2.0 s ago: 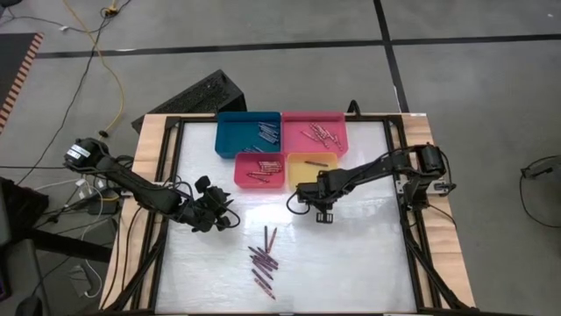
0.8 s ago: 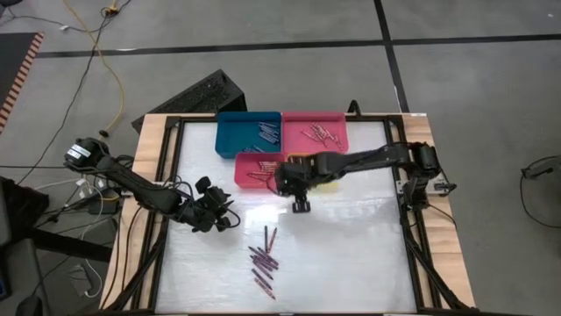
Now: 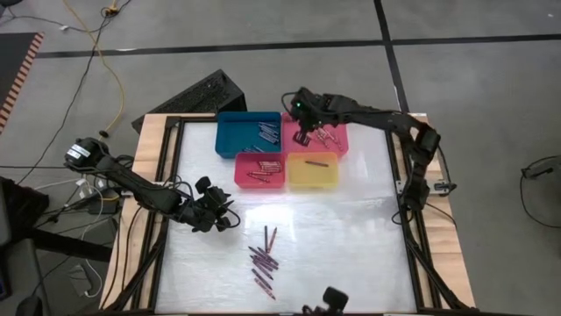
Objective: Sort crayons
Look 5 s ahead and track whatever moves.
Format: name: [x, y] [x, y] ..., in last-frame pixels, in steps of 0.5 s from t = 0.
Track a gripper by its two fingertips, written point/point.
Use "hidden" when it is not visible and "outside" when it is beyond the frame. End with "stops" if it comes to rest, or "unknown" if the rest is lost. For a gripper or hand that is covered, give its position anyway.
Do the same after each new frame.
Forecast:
robot's right gripper: [302, 125]/[302, 125] [307, 133]/[307, 133] [306, 134]/[308, 132] [294, 144]/[297, 139] [274, 208]/[271, 202] [272, 248]/[266, 243] [277, 243]/[272, 238] [276, 238]/[273, 234] [275, 236]/[275, 235] [272, 230]/[271, 230] [265, 190]/[265, 190]

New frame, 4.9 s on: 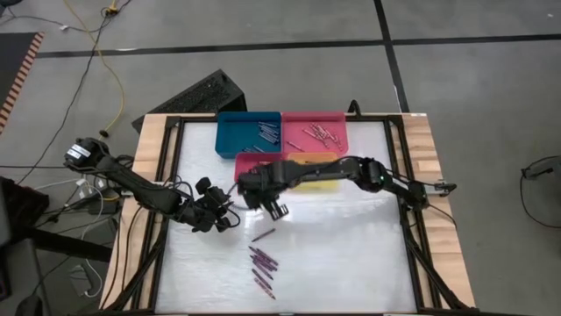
robot's right gripper: [266, 198]/[265, 198] [264, 171]/[264, 170] [263, 168]/[263, 167] [266, 171]/[266, 166] [269, 196]/[268, 190] [263, 232]/[260, 226] [266, 236]/[263, 231] [266, 237]/[264, 232] [268, 238]/[267, 233] [269, 234]/[269, 234] [276, 229]/[276, 228]

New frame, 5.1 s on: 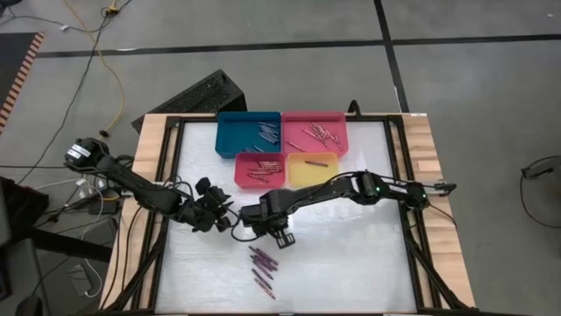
robot's right gripper: [278, 226]/[278, 226] [289, 204]/[289, 204] [291, 170]/[291, 170] [314, 166]/[314, 166] [316, 171]/[316, 170] [310, 174]/[310, 172] [307, 172]/[308, 168] [274, 205]/[274, 199] [273, 250]/[272, 244] [278, 264]/[277, 258] [276, 266]/[275, 260]

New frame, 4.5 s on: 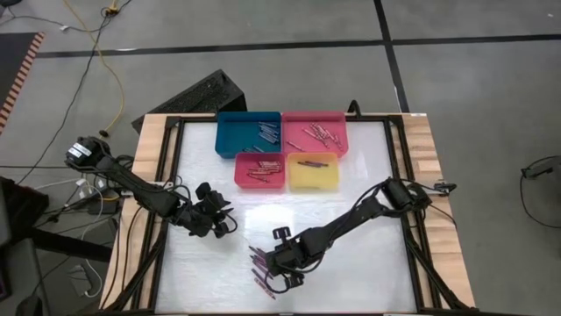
purple crayon: [267, 256] [266, 257] [265, 257] [264, 255] [263, 250] [261, 240] hidden hidden hidden hidden hidden
robot's right gripper: [278, 264]/[277, 258] [276, 266]/[275, 260] [276, 262]/[276, 257] [279, 255]/[278, 251] [281, 238]/[281, 234] [277, 222]/[277, 218] [260, 229]/[259, 222] [261, 233]/[259, 223] [266, 223]/[266, 217] [269, 219]/[269, 219] [278, 212]/[278, 212]

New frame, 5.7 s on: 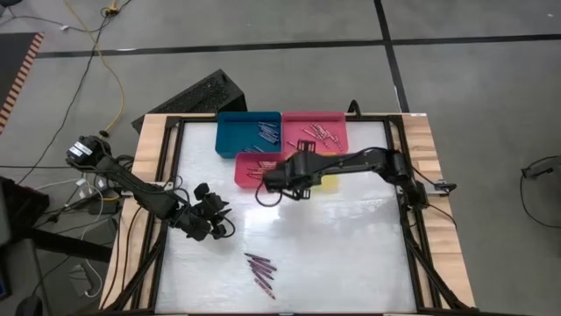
robot's right gripper: [307, 164]/[307, 163] [310, 161]/[310, 160] [322, 168]/[322, 167] [325, 162]/[325, 162] [320, 165]/[320, 164] [318, 172]/[318, 171] [316, 173]/[317, 171] [312, 172]/[313, 169] [300, 184]/[302, 178] [265, 239]/[265, 232] [267, 259]/[267, 253]

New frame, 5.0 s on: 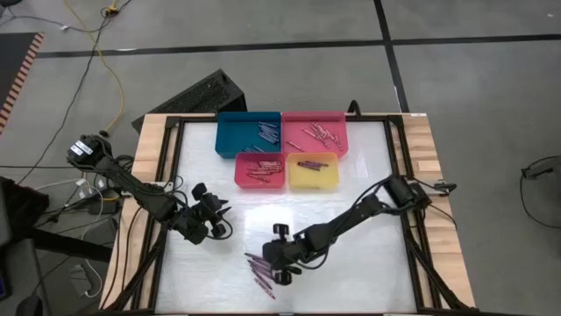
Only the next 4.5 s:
purple crayon: [257, 257] [256, 257] [255, 257] [254, 255] [254, 234] hidden hidden hidden hidden hidden
robot's right gripper: [267, 259]/[267, 253] [268, 262]/[268, 256] [266, 260]/[266, 253] [266, 250]/[266, 248] [264, 236]/[264, 235] [275, 212]/[275, 212] [298, 186]/[298, 185] [319, 162]/[319, 161] [324, 168]/[324, 167] [320, 169]/[320, 168]

